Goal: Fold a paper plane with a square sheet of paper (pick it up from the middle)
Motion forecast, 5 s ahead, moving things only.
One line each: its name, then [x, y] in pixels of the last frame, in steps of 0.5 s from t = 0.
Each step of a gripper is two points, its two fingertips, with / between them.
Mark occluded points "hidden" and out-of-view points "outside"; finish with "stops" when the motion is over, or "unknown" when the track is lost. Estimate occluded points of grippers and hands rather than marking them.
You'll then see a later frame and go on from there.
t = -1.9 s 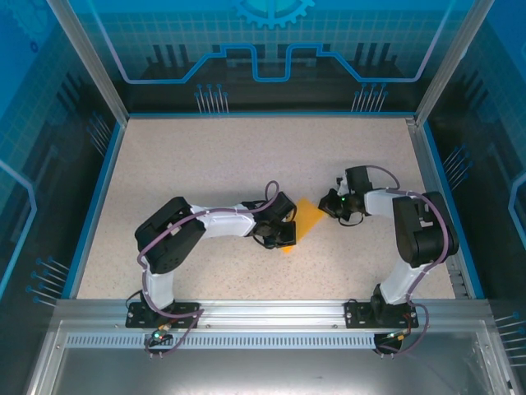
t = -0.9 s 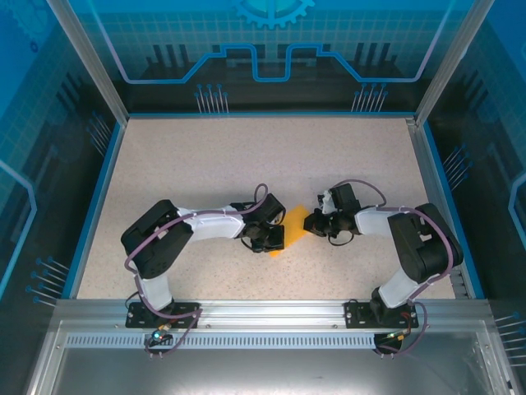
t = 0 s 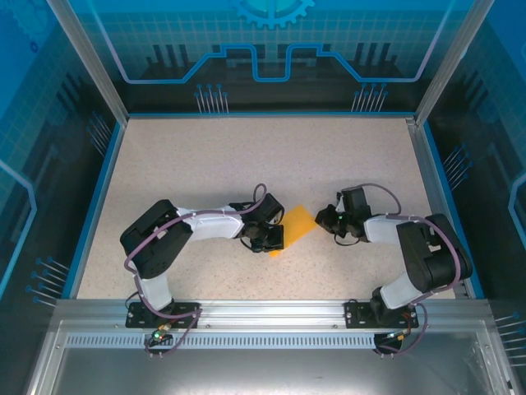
folded orange paper: [286, 230] [286, 230] [284, 230] [284, 230] [284, 231] [283, 231] [283, 231] [283, 231] [283, 230] [281, 230] [275, 230]
robot's left gripper: [278, 249]/[279, 249] [278, 249]/[278, 249] [278, 249]/[278, 249] [290, 238]/[291, 237] [286, 245]/[287, 245] [279, 250]/[280, 250] [272, 256]/[272, 256] [260, 261]/[262, 261] [241, 225]/[254, 220] [233, 226]/[253, 217] [236, 239]/[256, 228]
robot's right gripper: [317, 220]/[318, 220] [318, 213]/[320, 214] [294, 232]/[294, 232] [295, 232]/[295, 232] [295, 232]/[295, 232] [295, 233]/[295, 233] [293, 232]/[294, 233] [293, 231]/[293, 231] [295, 214]/[305, 216] [289, 213]/[301, 216] [273, 205]/[284, 207]

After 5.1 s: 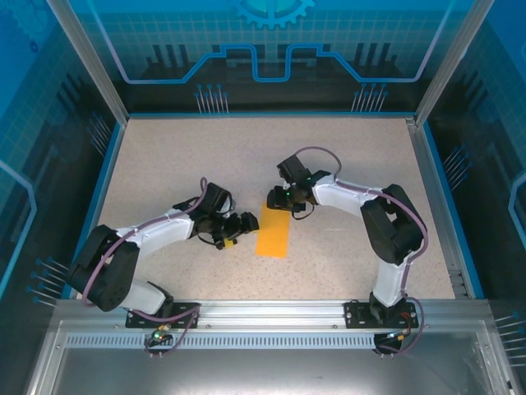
robot's left gripper: [237, 241]/[256, 230] [249, 253]/[268, 242] [255, 253]/[274, 242] [253, 253]/[274, 243] [254, 252]/[277, 243] [255, 252]/[278, 243] [254, 251]/[279, 243] [254, 252]/[278, 244] [255, 251]/[280, 244] [258, 248]/[283, 241] [254, 249]/[279, 243]

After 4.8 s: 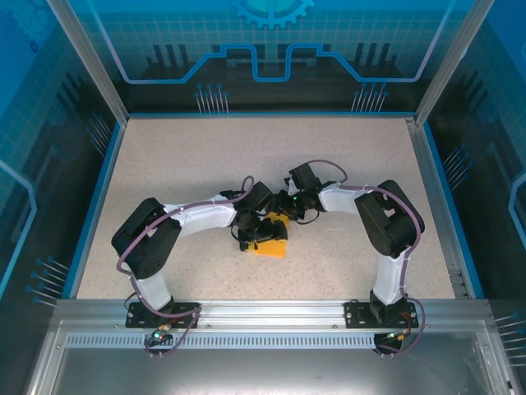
robot's left gripper: [257, 248]/[282, 241] [254, 249]/[279, 243] [254, 250]/[280, 245] [254, 251]/[281, 246] [258, 250]/[284, 245] [258, 248]/[284, 243] [261, 244]/[287, 239] [262, 237]/[287, 232] [262, 235]/[284, 231] [267, 242]/[284, 236] [273, 239]/[288, 233]

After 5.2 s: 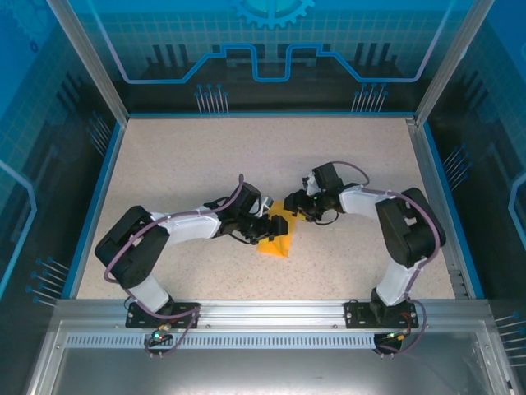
robot's left gripper: [273, 239]/[288, 234] [277, 236]/[289, 232] [280, 236]/[285, 235] [280, 236]/[284, 235] [281, 234]/[285, 233] [283, 233]/[287, 231] [283, 235]/[287, 233] stops
robot's right gripper: [284, 209]/[293, 214] [296, 225]/[305, 228] [291, 232]/[297, 234] [288, 232]/[291, 233] stops

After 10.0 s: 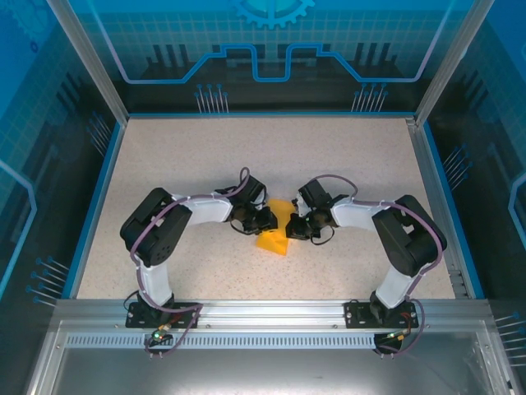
robot's left gripper: [271, 230]/[275, 229] [260, 220]/[264, 219] [269, 226]/[273, 225] [271, 233]/[273, 232] stops
robot's right gripper: [288, 237]/[289, 237] [289, 237]/[289, 237] [289, 237]/[289, 237] [289, 235]/[289, 235] [276, 238]/[277, 238] [277, 244]/[277, 244] [282, 248]/[282, 248] [282, 247]/[282, 247] [281, 249]/[281, 249] [284, 253]/[284, 253] [283, 247]/[283, 247]

